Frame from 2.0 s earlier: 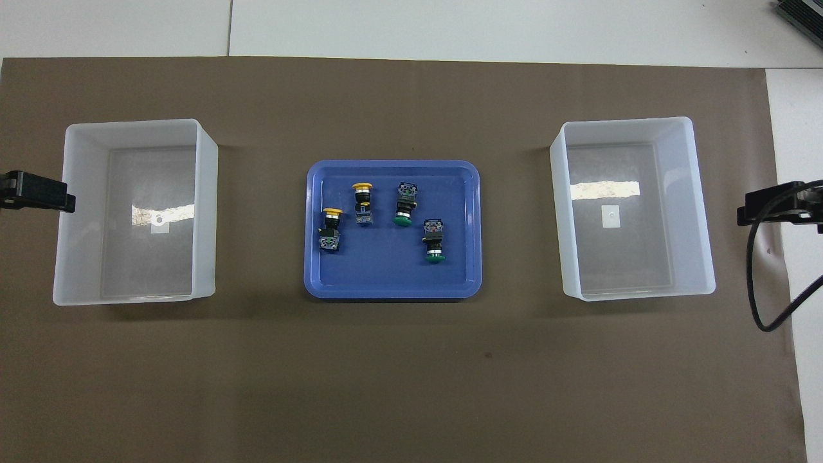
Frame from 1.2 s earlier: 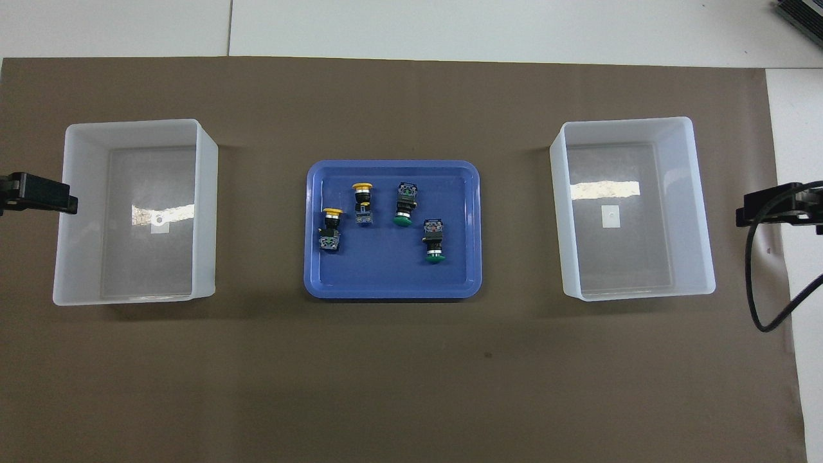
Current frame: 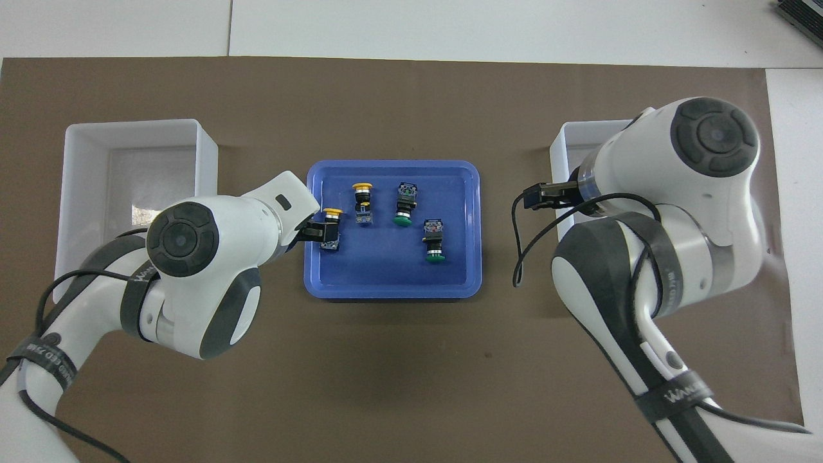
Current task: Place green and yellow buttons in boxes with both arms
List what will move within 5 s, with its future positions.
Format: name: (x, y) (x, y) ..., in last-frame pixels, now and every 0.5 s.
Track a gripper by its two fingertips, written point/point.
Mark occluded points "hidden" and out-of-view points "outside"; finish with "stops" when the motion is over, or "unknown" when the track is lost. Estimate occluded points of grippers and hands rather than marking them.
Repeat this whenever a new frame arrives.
yellow push button: (331, 230) (331, 230) hidden hidden hidden hidden (130, 142) (156, 152) (186, 164) (184, 168) hidden
green push button: (433, 240) (433, 240) (433, 240) (433, 240) (433, 240) (455, 228) (562, 175) (617, 186) (627, 194) (625, 195) hidden
robot's left gripper: (325, 225)/(276, 221) (352, 232)/(308, 228) (359, 237)/(318, 235) (350, 240)/(331, 240) (302, 202)/(280, 205) (197, 166)/(174, 169) (141, 159)/(118, 160) (170, 165)/(149, 165) (188, 155)/(150, 154) (185, 147)/(133, 144) (267, 169)/(217, 165)
robot's right gripper: (589, 200)/(535, 203) (497, 218)/(449, 221) (473, 230)/(431, 234) (464, 237)/(425, 241) (448, 243)/(432, 245) (465, 222)/(448, 222) (584, 180)/(567, 179) (637, 190)/(621, 192) (645, 194)/(618, 198) (638, 158)/(590, 166) (523, 179)/(474, 175)

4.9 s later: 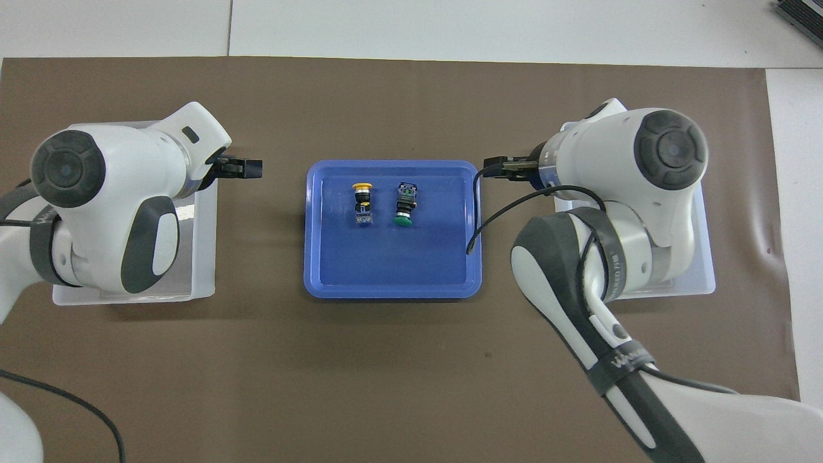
yellow push button: (363, 203) hidden hidden hidden hidden (162, 144) (151, 148) (144, 159) (145, 170) stops
green push button: (405, 205) (405, 205) (405, 205) (405, 205) (405, 205) (405, 205) (421, 189) (494, 170) (598, 181) (608, 213) (600, 226)
robot's left gripper: (245, 162)/(194, 157) (340, 195)/(293, 194) (373, 207)/(334, 212) (359, 204)/(344, 207) (288, 172)/(271, 175) (193, 155)/(175, 156) (129, 155)/(110, 150) (148, 165)/(131, 160) (146, 157)/(104, 144) (132, 177)/(75, 173) (159, 172)/(98, 174)
robot's right gripper: (552, 171)/(502, 169) (459, 196)/(413, 189) (452, 196)/(408, 188) (452, 196)/(408, 188) (437, 197)/(393, 190) (423, 203)/(383, 198) (414, 199)/(395, 197) (508, 164)/(485, 161) (625, 175)/(603, 179) (614, 212)/(595, 216) (628, 208)/(588, 217)

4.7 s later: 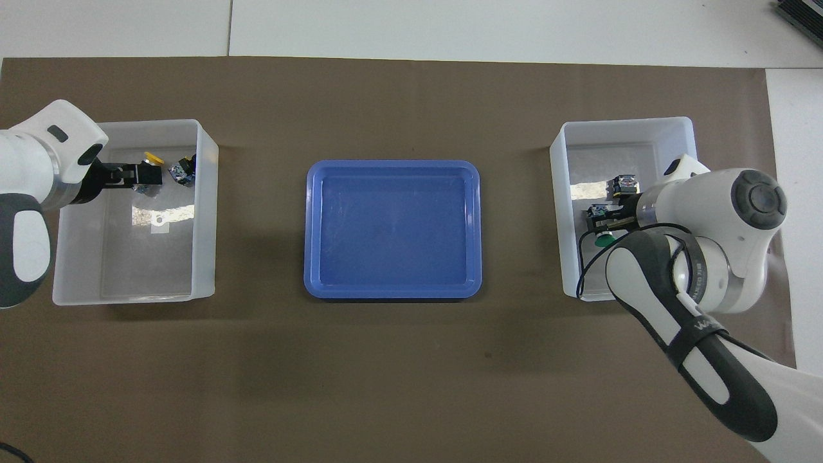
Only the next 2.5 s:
robot's left gripper: (150, 175)/(94, 177) (129, 171)/(61, 174) (100, 180)/(27, 186) (95, 217)/(20, 222) (90, 215)/(15, 220) (86, 204)/(11, 207)
robot's right gripper: (615, 217)/(593, 221) (641, 192)/(595, 199) (696, 180)/(639, 179) (785, 208)/(719, 198) (798, 212)/(730, 201) (800, 203)/(729, 195)

